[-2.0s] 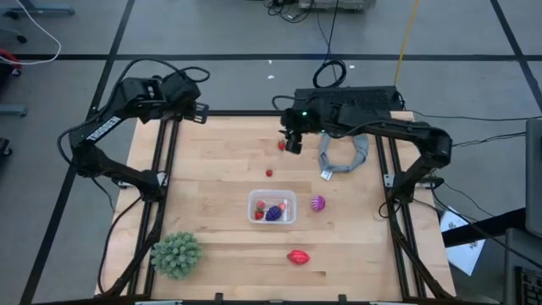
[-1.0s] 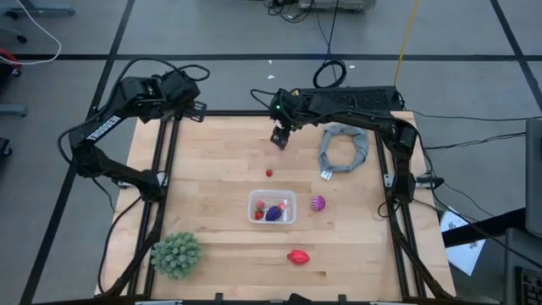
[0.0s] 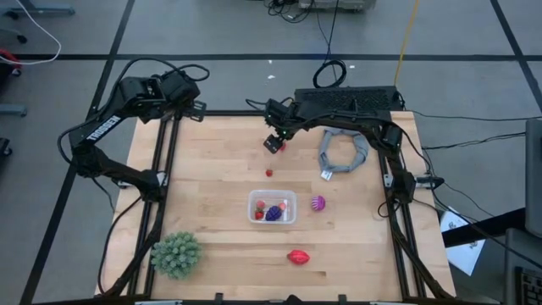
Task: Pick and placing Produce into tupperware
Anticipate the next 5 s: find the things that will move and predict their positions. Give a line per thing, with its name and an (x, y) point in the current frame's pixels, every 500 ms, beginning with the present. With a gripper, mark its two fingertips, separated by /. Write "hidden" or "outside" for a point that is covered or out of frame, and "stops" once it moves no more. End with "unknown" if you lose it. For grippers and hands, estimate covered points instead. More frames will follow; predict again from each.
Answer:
robot's right gripper: (273, 142)/(281, 133) (276, 148)/(284, 139) (277, 149)/(285, 141) (276, 148)/(285, 141) (278, 147)/(286, 140) (275, 147)/(284, 140) (277, 150)/(286, 143) (276, 150)/(284, 143) stops

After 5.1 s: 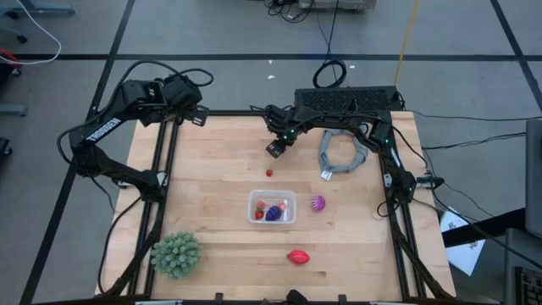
robot's right gripper: (277, 149)/(281, 145) (281, 145)/(284, 141) (282, 171)/(284, 165) (280, 207)/(281, 199) (281, 205)/(282, 198) (285, 204)/(285, 198) (283, 205)/(284, 197) (282, 205)/(283, 198) (283, 205)/(283, 198) (279, 205)/(280, 197) (278, 206)/(278, 198)

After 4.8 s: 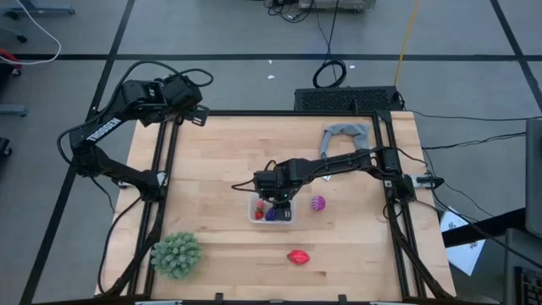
robot's right gripper: (278, 206)/(279, 198) (280, 206)/(280, 199) (281, 207)/(281, 199) (281, 207)/(281, 199) (280, 207)/(281, 199) (281, 207)/(281, 199) (280, 208)/(281, 198) (280, 208)/(281, 197) (269, 202)/(268, 189) (264, 165)/(266, 152) (265, 163)/(268, 152)

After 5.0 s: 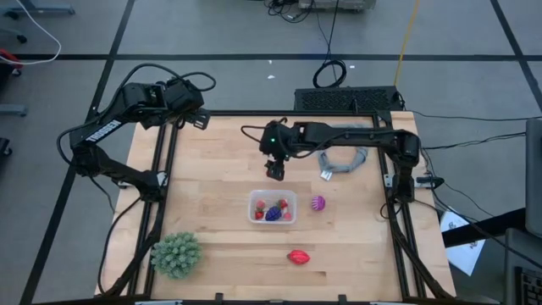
robot's right gripper: (265, 163)/(268, 152) (267, 167)/(269, 157) (267, 174)/(269, 164) (267, 174)/(269, 163) (269, 178)/(271, 168) (269, 178)/(271, 168) (272, 178)/(274, 168) (274, 174)/(275, 164) (279, 176)/(280, 165) (282, 179)/(283, 169) (281, 180)/(282, 169)

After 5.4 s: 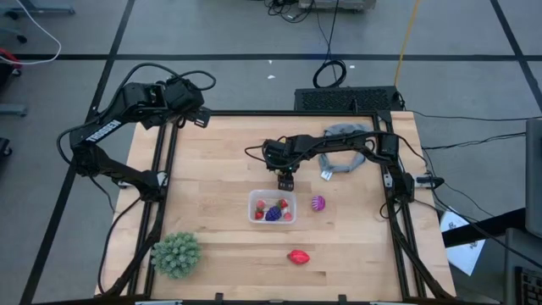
robot's right gripper: (281, 179)/(282, 170) (281, 178)/(282, 171) (281, 175)/(282, 170) (281, 174)/(282, 170) (278, 170)/(279, 166) (275, 210)/(275, 205) (276, 205)/(276, 200) (283, 206)/(283, 201) stops

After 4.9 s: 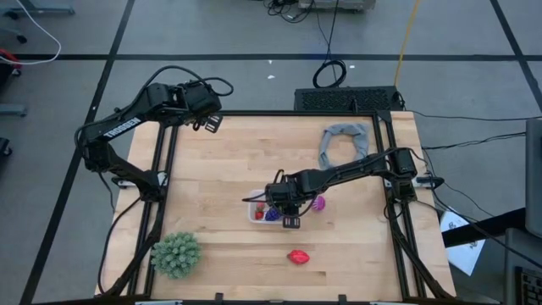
robot's right gripper: (284, 209)/(284, 204) (284, 209)/(284, 204) (284, 209)/(284, 204) (284, 209)/(285, 204) (284, 210)/(284, 203) (283, 206)/(283, 198) (305, 206)/(305, 198) (321, 203)/(324, 196) (316, 200)/(320, 190) stops

